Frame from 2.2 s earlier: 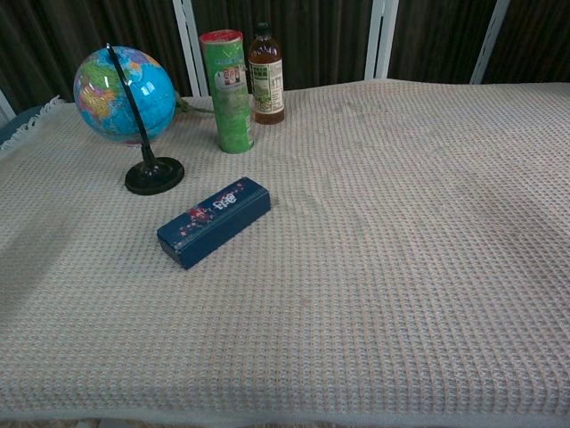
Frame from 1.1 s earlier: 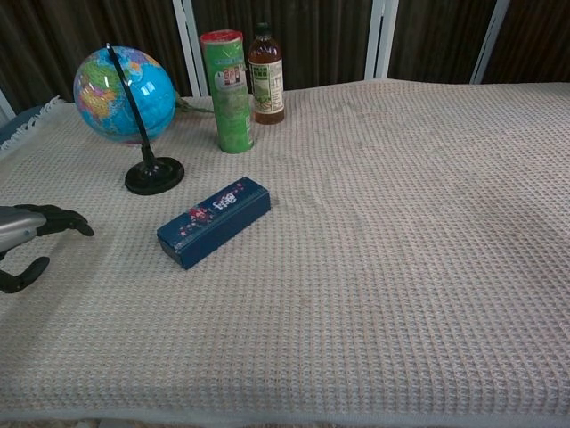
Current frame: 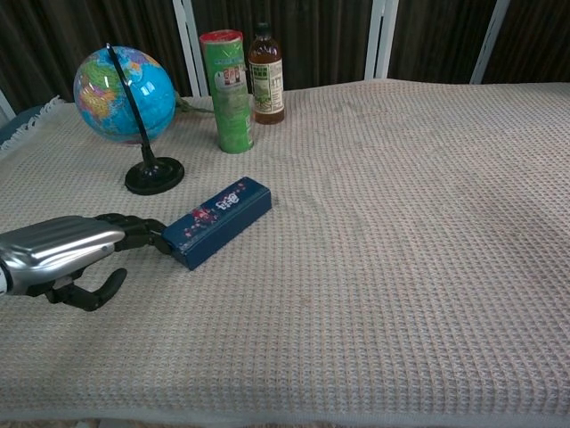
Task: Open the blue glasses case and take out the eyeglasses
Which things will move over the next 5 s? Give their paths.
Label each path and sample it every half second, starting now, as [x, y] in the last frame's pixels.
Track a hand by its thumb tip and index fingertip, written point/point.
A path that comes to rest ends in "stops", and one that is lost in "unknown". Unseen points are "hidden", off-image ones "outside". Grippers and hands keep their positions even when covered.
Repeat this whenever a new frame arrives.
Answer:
blue glasses case: [216, 222] [230, 225] [245, 224] [248, 220] [252, 211] [250, 207] [249, 205] [249, 205] [248, 207] [242, 215] [232, 237]
five-fingered robot hand: [124, 271]/[170, 252] [146, 283]/[198, 259] [191, 302]/[249, 260] [230, 293]/[283, 252] [275, 263]/[322, 225] [279, 233]/[314, 188] [276, 208]/[301, 154] [268, 221]/[283, 173] [259, 222]/[268, 186] [249, 232]/[258, 197] [238, 256]/[250, 219]

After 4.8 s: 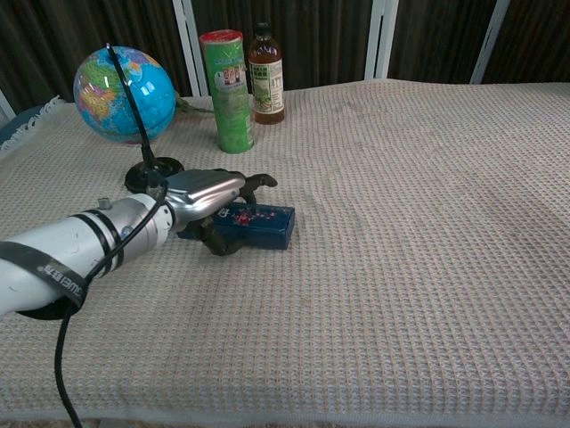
blue glasses case: [236, 223] [227, 259] [221, 278] [232, 270] [232, 265] [232, 265] [232, 266] [229, 257] [229, 252] [220, 259] [216, 261]
five-fingered robot hand: [242, 241]/[253, 205] [232, 279]/[246, 239] [225, 302]/[240, 258] [250, 289]/[289, 219] [256, 290]/[294, 217] [265, 279]/[293, 234] [263, 275]/[286, 244] [255, 258]/[278, 240] [255, 230]/[272, 227] [262, 218]/[285, 178] [230, 205]/[256, 189]

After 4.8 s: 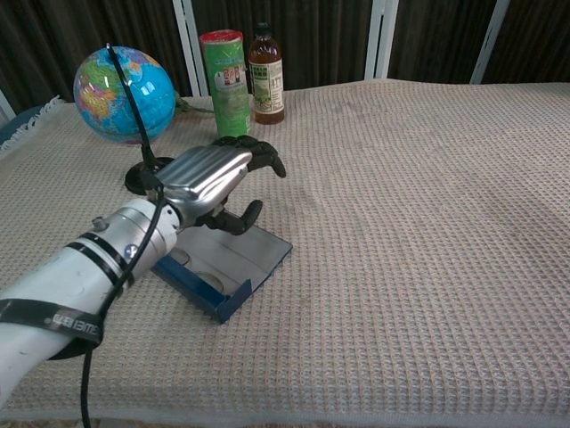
blue glasses case: [216, 261] [216, 261] [216, 261] [208, 261] [192, 263] [172, 272] [159, 291] [162, 312] [177, 325] [192, 332] [203, 333]
wire-rimmed eyeglasses: [191, 271] [191, 271] [191, 271] [186, 273] [177, 277] [168, 286] [169, 303] [180, 317] [204, 319] [225, 318] [234, 314]
five-fingered robot hand: [258, 202]/[283, 176] [188, 209]/[215, 208] [152, 222]/[179, 234] [131, 233]/[153, 248] [106, 245]/[123, 264] [89, 275]/[109, 290] [91, 319]/[120, 324] [118, 350]/[158, 352] [158, 361]/[208, 361] [190, 360]/[244, 356] [209, 350]/[260, 344]

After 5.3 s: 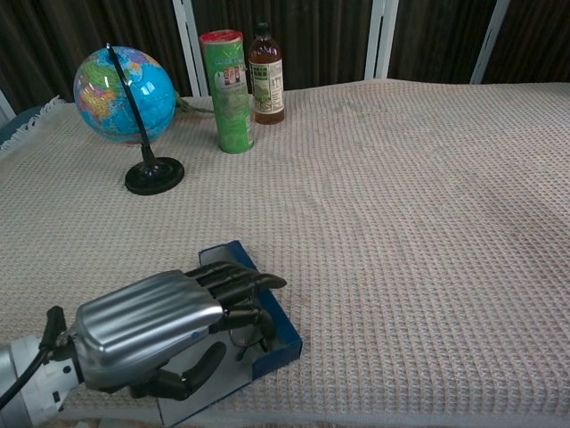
blue glasses case: [212, 334] [255, 326] [270, 303] [275, 295] [275, 295] [275, 295] [272, 297] [265, 301] [263, 301] [255, 294] [242, 273]
wire-rimmed eyeglasses: [239, 312] [269, 286] [272, 271] [269, 267] [269, 267] [269, 267] [268, 268] [265, 270] [265, 269] [262, 262] [261, 245]
five-fingered robot hand: [221, 345]/[269, 341] [261, 302]/[304, 295] [257, 268]/[296, 242] [250, 254]/[291, 213] [249, 249]/[281, 223] [251, 251]/[276, 232] [253, 251]/[273, 239] [253, 251]/[272, 241] [254, 251]/[272, 241] [252, 242]/[270, 234] [252, 220]/[268, 216]

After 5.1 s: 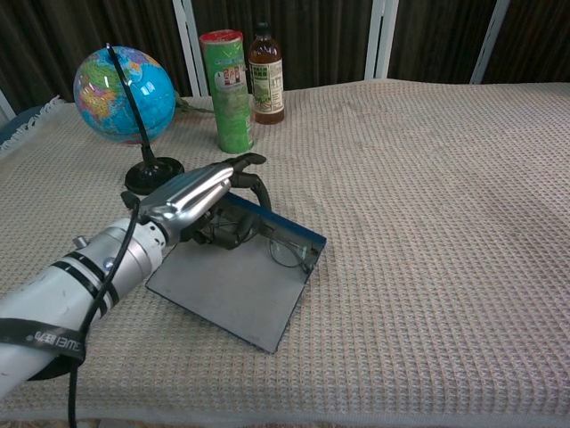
blue glasses case: [239, 268] [240, 246] [228, 212] [221, 212] [210, 224] [208, 232] [210, 236] [219, 232] [227, 229] stops
wire-rimmed eyeglasses: [261, 241] [260, 215] [244, 183] [235, 185] [223, 200] [216, 226] [208, 272] [206, 280] stops
five-fingered robot hand: [252, 215]/[268, 212] [245, 193]/[261, 186] [226, 161]/[242, 151] [216, 161]/[232, 150] [206, 176]/[224, 164] [201, 189]/[218, 159] [195, 197]/[213, 162] [211, 184]/[227, 155] [232, 179]/[247, 147] [188, 207]/[213, 154] [103, 240]/[143, 166]

